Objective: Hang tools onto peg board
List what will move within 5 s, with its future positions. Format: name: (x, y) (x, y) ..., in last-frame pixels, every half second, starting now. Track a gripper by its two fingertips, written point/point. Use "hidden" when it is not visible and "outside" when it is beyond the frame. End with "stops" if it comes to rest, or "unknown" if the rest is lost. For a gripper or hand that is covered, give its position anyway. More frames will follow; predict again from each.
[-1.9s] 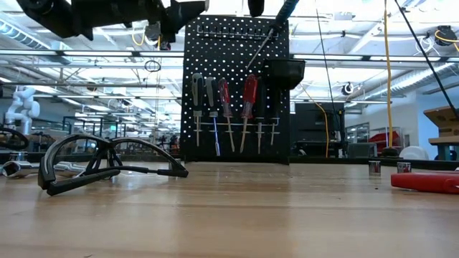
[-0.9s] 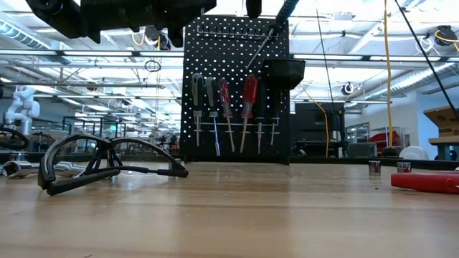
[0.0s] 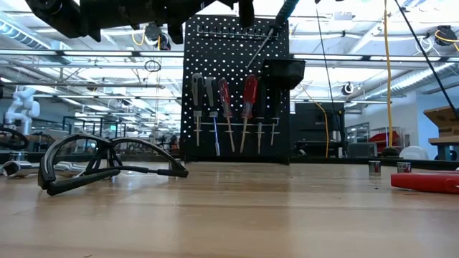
clear blue handled screwdriver: (202, 1) (217, 1) (248, 5) (257, 13) (258, 18) (259, 23) (258, 26) (257, 29) stops
robot's left gripper: outside (215, 5)/outside (197, 35)/(199, 28) (195, 38)/(197, 32) (196, 37)/(197, 30) (196, 37)/(197, 30) (196, 37)/(197, 30) (196, 36)/(197, 30) (196, 36)/(197, 29) (197, 30)/(197, 22) (180, 45)/(174, 34)
robot's right gripper: outside outside (241, 13)/(241, 14) (253, 31)/(254, 31) (252, 39)/(252, 39) (253, 46)/(253, 46) (251, 52)/(253, 53) (245, 51)/(254, 54) (255, 51)/(265, 53) (255, 27)/(263, 34) outside/(284, 19)

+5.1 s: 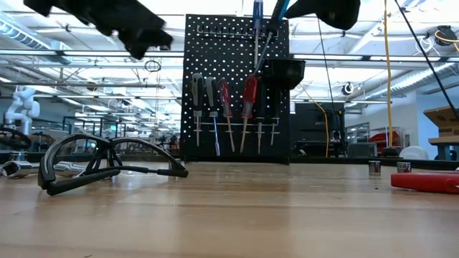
small red T-handle hex key: (443, 173) (443, 173) (443, 173) (443, 173) (430, 162) (361, 106) (293, 49) (249, 33) (245, 19) (244, 24) (243, 27)
robot's left gripper: (172, 42)/(164, 29) (143, 45)/(128, 27) (185, 18)/outside (181, 7)/outside outside outside (159, 3)/outside (157, 22)/(147, 9) (164, 27)/(156, 18) (167, 45)/(161, 40) (168, 45)/(161, 41)
robot's right gripper: outside/(286, 15) (353, 72)/(365, 92) outside outside outside (377, 87)/(377, 87) (288, 38)/(288, 38) (243, 30)/(243, 30) (247, 19)/(247, 19) (246, 24)/(246, 24) (245, 26)/(245, 26)

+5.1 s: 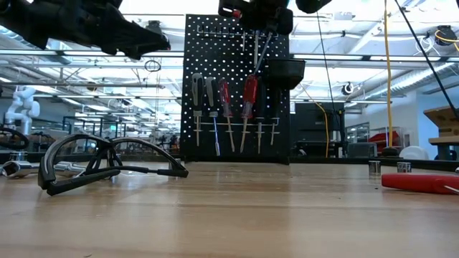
small red T-handle hex key: (243, 27) (241, 38) (240, 41) stops
large red T-handle hex key: (431, 184) (431, 184) (431, 184) (431, 184) (431, 184) (431, 184) (431, 184) (431, 184) (431, 184) (431, 184) (419, 176)
robot's left gripper: (167, 45)/(160, 40) (167, 44)/(160, 39) (167, 45)/(160, 40) (166, 49)/(158, 45) (166, 49)/(158, 45) (166, 47)/(158, 43) (166, 35)/(158, 24) (162, 18)/(152, 2) (163, 14)/outside (162, 11)/outside (162, 11)/outside
robot's right gripper: (245, 27)/(245, 27) (241, 37)/(241, 37) (240, 40)/(241, 40) (243, 38)/(256, 38) (235, 37)/(254, 36) (237, 8)/(258, 2) outside (359, 62)/(389, 83) (403, 96)/outside (441, 199)/outside (441, 202)/(445, 203)

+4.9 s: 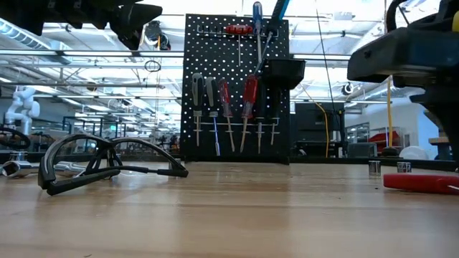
large red T-handle hex key: (433, 184) (362, 143) (263, 33) (247, 23) (232, 14) (233, 25) (233, 32) (231, 37) stops
robot's left gripper: (162, 11)/outside (162, 11)/outside (166, 12)/outside (168, 23)/(163, 8) (167, 29)/(162, 16) (167, 29)/(162, 17) (167, 29)/(162, 18) (167, 30)/(163, 18) (168, 30)/(163, 19) (167, 34)/(162, 23) (167, 33)/(162, 22)
robot's right gripper: (450, 205)/outside (383, 151)/(383, 151) (266, 40)/(266, 40) (237, 18)/(237, 18) (234, 21)/(234, 21) (233, 30)/(233, 30) (233, 36)/(233, 36) (232, 42)/(232, 42) (230, 47)/(232, 47) (229, 47)/(242, 48) (215, 46)/(236, 46)

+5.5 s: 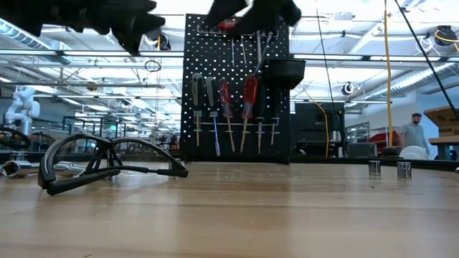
robot's left gripper: (165, 22)/(157, 9) (199, 10)/outside outside outside outside outside outside outside (213, 67)/(207, 44) (183, 146)/(169, 137) (169, 147)/(148, 138)
robot's right gripper: (210, 26)/(231, 36) (421, 67)/outside outside outside outside outside outside outside (299, 175)/(299, 175) (276, 132)/(276, 132) (282, 163)/(282, 163)

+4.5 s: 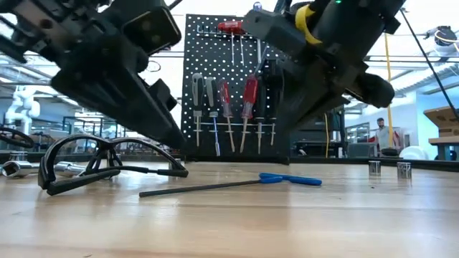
blue T-handle hex key: (240, 184) (245, 180) (281, 165) (255, 170) (246, 187) (245, 183) (245, 180) (244, 176) (243, 178) (243, 180) (242, 182)
robot's left gripper: (183, 146)/(169, 137) (169, 147)/(148, 138) (176, 138)/(156, 127) (202, 123)/(195, 125) (196, 122)/(184, 125) (191, 122)/(177, 125) (188, 126)/(173, 130) (177, 137)/(157, 148) (179, 130)/(156, 143) (192, 137)/(169, 167) (196, 167)/(164, 203)
robot's right gripper: (276, 132)/(276, 132) (282, 163)/(282, 163) (298, 185)/(298, 185) (301, 194)/(301, 194) (304, 169)/(304, 169) (289, 173)/(289, 173) (291, 188)/(291, 188) (301, 195)/(301, 195) stops

